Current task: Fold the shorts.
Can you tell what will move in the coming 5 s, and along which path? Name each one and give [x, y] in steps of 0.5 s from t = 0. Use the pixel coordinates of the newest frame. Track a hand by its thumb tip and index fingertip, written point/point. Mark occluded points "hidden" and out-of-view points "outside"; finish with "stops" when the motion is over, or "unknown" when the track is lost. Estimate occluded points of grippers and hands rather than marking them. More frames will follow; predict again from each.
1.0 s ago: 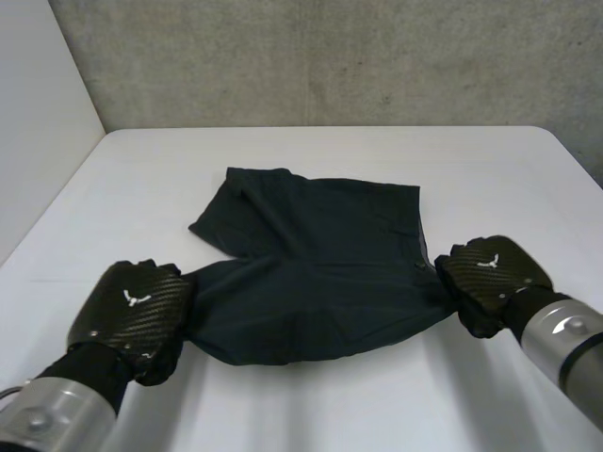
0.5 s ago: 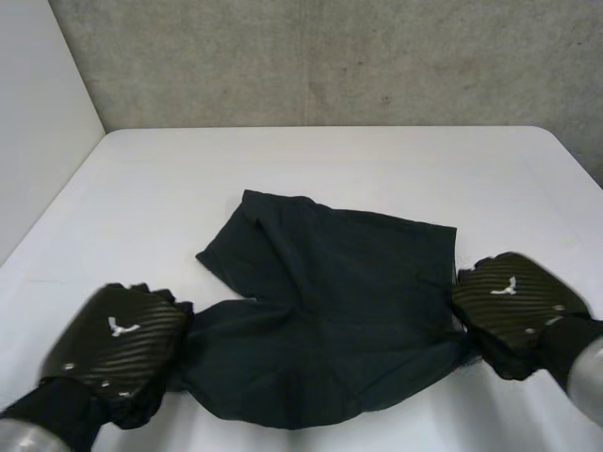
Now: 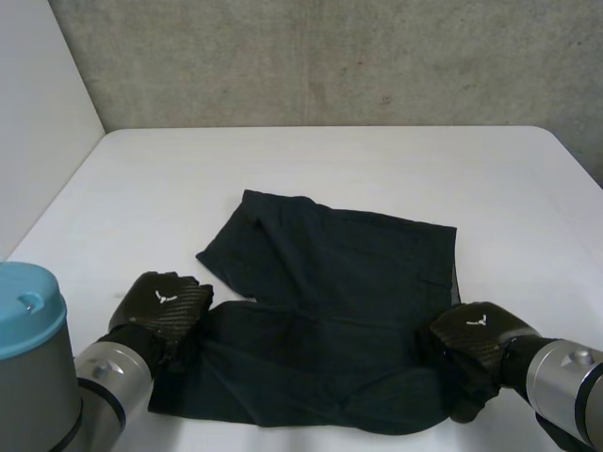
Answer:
dark green shorts: [320, 324] [323, 319] [320, 61] [342, 195] [342, 209] [351, 218] [338, 242] [325, 266] [312, 290] stops
left hand: [191, 358]/[205, 314] [195, 354]/[207, 316] outside [167, 198]/[170, 156] [213, 289]/[223, 225] [219, 297]/[223, 266] [214, 285]/[220, 255] [210, 273]/[218, 243] [205, 262]/[215, 232] [206, 253]/[220, 214] [206, 244]/[225, 197]
right hand: [453, 400]/[425, 344] [450, 373]/[426, 324] outside [404, 200]/[392, 164] [394, 180]/[368, 144] [412, 179]/[391, 146] [416, 206]/[397, 173] [421, 233]/[403, 201] [425, 260]/[409, 228] [427, 279]/[409, 236] [428, 298]/[408, 244]

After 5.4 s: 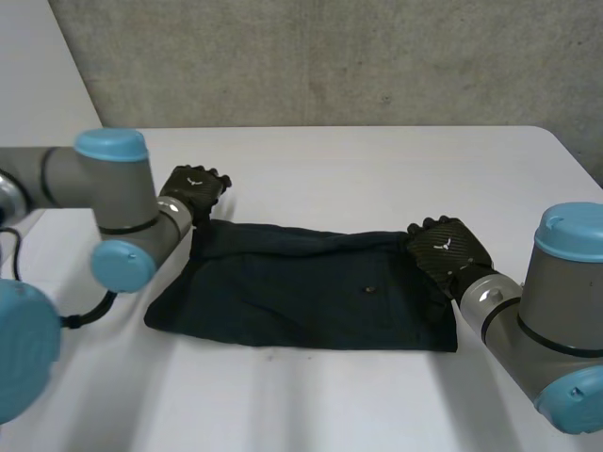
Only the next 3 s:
dark green shorts: [307, 287] [307, 288] [306, 286] [301, 281] [306, 285] [321, 295] [278, 295]
left hand: [206, 236]/[229, 184] [215, 253]/[249, 205] [210, 249]/[233, 193] [206, 219]/[220, 161] [194, 257]/[213, 191] [165, 260]/[188, 181] [151, 256]/[173, 169]
right hand: [430, 314]/[408, 250] [437, 317]/[412, 254] [439, 316]/[412, 254] [437, 323]/[413, 261] [436, 333]/[422, 291] [439, 280]/[424, 242] [227, 340]/[208, 313]

